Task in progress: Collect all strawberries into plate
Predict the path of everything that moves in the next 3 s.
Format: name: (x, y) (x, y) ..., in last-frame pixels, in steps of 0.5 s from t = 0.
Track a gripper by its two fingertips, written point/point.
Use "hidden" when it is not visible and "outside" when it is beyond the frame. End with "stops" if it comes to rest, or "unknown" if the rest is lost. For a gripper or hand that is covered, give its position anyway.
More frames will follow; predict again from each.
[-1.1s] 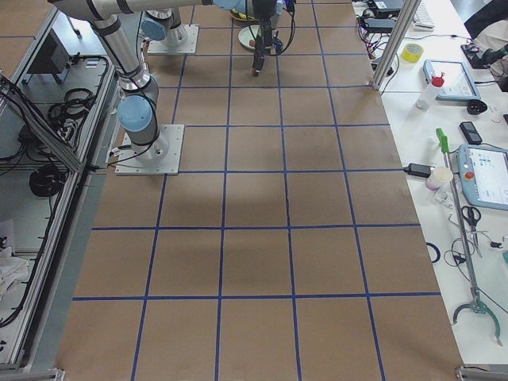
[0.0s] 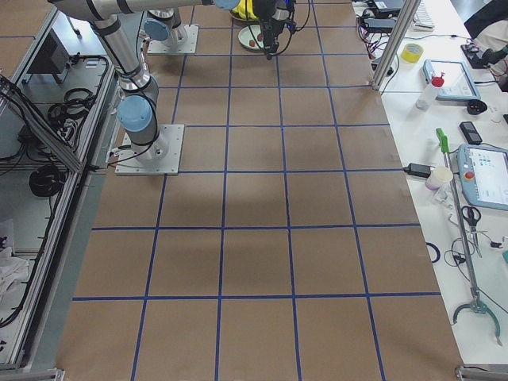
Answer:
robot's left gripper: (266, 56)/(268, 59) (271, 27)/(273, 31) (258, 27)/(258, 31) (255, 25)/(256, 32) (271, 2)/(273, 11) outside outside

